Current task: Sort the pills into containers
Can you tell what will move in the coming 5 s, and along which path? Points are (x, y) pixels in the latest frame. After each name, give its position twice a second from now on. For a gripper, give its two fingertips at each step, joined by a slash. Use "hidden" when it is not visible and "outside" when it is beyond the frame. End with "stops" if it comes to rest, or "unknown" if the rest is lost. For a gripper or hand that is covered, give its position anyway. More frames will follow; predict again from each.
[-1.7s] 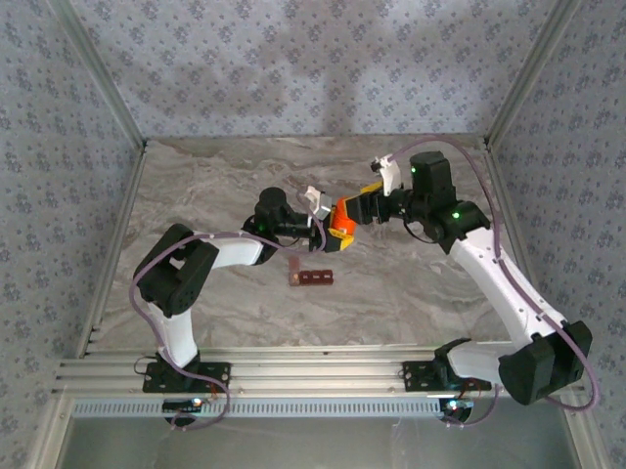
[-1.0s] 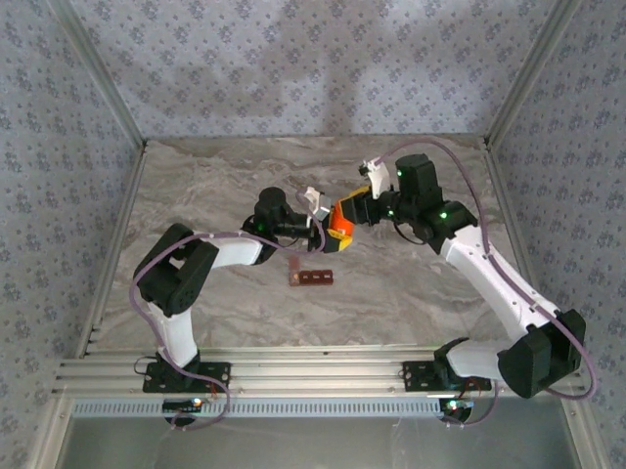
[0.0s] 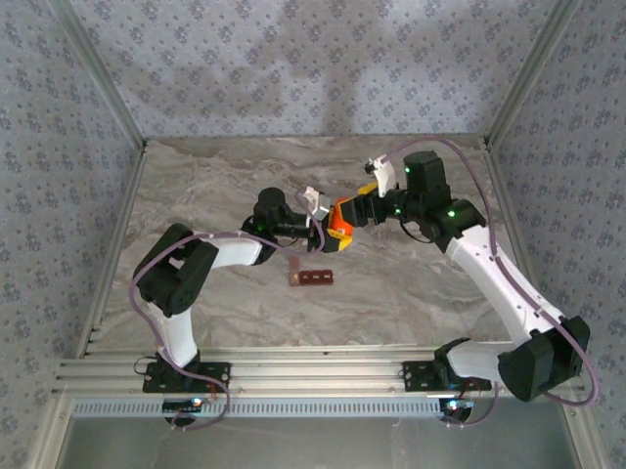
robot's right gripper: (340, 206)/(359, 193) (338, 210)/(352, 200) (336, 210)/(349, 206) (335, 206)/(353, 204) (348, 204)/(368, 194) (336, 208)/(351, 197) (337, 209)/(348, 202) (338, 209)/(352, 209) (345, 195)/(370, 190) (344, 205)/(360, 194) (338, 209)/(349, 200)

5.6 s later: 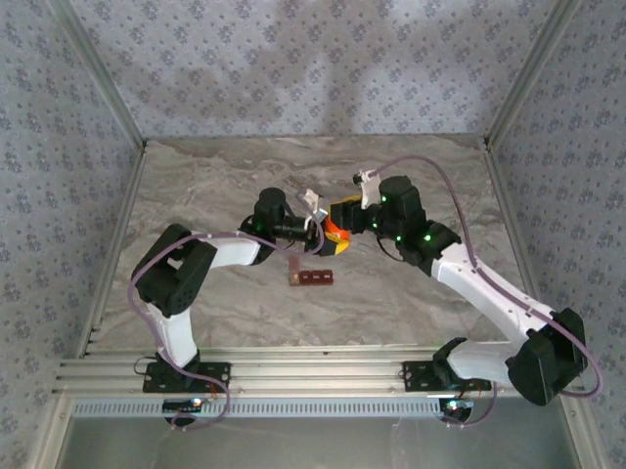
robot's right gripper: (329, 208)/(341, 204) (342, 205)/(360, 202) (350, 205)/(370, 195) (340, 220)/(356, 207) (340, 218)/(350, 210) (341, 222)/(354, 218) (353, 208)/(376, 200) (342, 214)/(358, 202) (337, 218)/(351, 207) (338, 218)/(349, 212) (334, 214)/(348, 209)

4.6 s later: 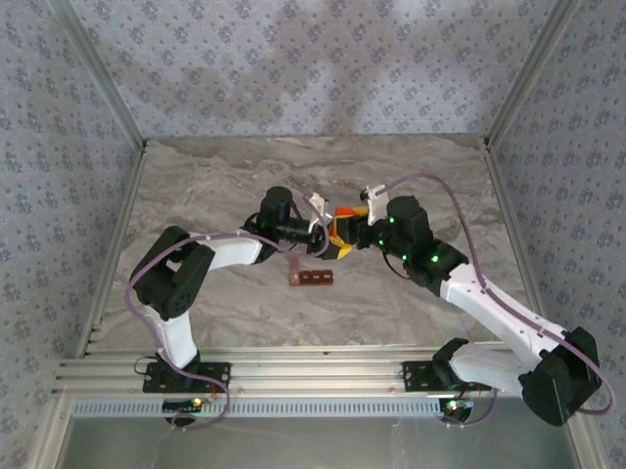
robot's right gripper: (336, 219)/(349, 214) (334, 213)/(354, 207) (341, 218)/(357, 205) (336, 217)/(349, 206) (334, 217)/(346, 211) (332, 212)/(349, 208) (351, 218)/(369, 207) (340, 212)/(356, 200) (336, 213)/(349, 203) stops

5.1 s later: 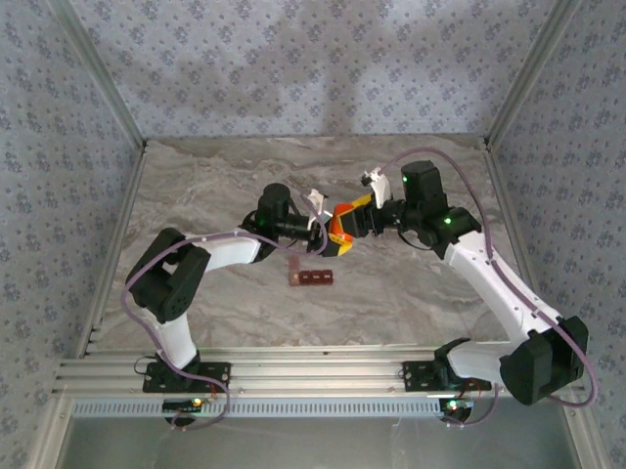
robot's left gripper: (353, 229)/(352, 244) (350, 229)/(351, 243) (341, 227)/(345, 240) (341, 223)/(346, 237) (346, 217)/(350, 232) (353, 219)/(353, 234) (354, 223)/(354, 238) (354, 223)/(354, 238) (350, 225)/(352, 239) (346, 225)/(350, 238) (350, 218)/(353, 232)
robot's right gripper: (337, 219)/(350, 208) (337, 217)/(348, 210) (332, 215)/(344, 212) (333, 211)/(346, 208) (338, 210)/(359, 203) (351, 204)/(369, 194) (339, 212)/(353, 200) (339, 212)/(349, 203) (337, 213)/(349, 207) (335, 211)/(349, 209) (336, 209)/(359, 204)

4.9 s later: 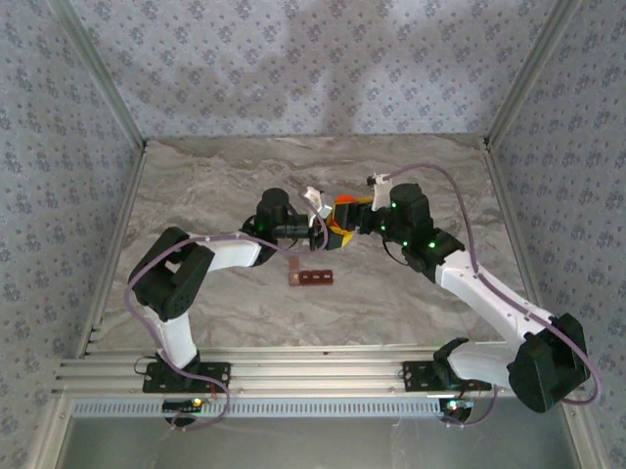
robot's right gripper: (336, 206)/(356, 203) (353, 212)/(373, 200) (343, 207)/(360, 195) (342, 210)/(354, 201) (338, 211)/(350, 205) (336, 211)/(350, 209) (353, 203)/(377, 195) (344, 209)/(365, 197) (339, 212)/(356, 201) (339, 211)/(351, 205) (338, 212)/(353, 210)

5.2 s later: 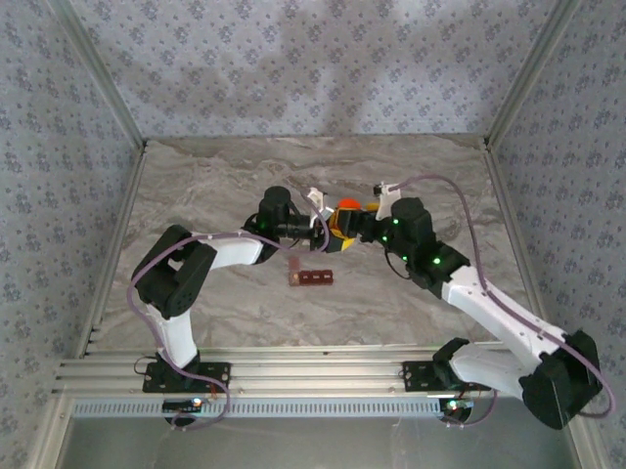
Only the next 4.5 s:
orange pill bottle: (345, 219) (345, 219) (345, 219) (343, 218) (343, 218) (344, 219) (344, 219) (344, 219) (363, 214) (384, 218)
robot's left gripper: (352, 224)/(353, 237) (353, 225)/(353, 239) (354, 224)/(354, 238) (351, 224)/(352, 238) (352, 224)/(353, 238) (353, 225)/(353, 239) (354, 225)/(354, 239) (354, 225)/(354, 239) (355, 216)/(357, 244) (343, 211)/(349, 241)
robot's right gripper: (341, 210)/(366, 207) (353, 211)/(374, 202) (343, 213)/(359, 204) (339, 211)/(352, 207) (351, 210)/(375, 202) (344, 218)/(365, 208) (336, 217)/(352, 208) (338, 216)/(349, 209) (357, 205)/(371, 201) (382, 213)/(398, 213)

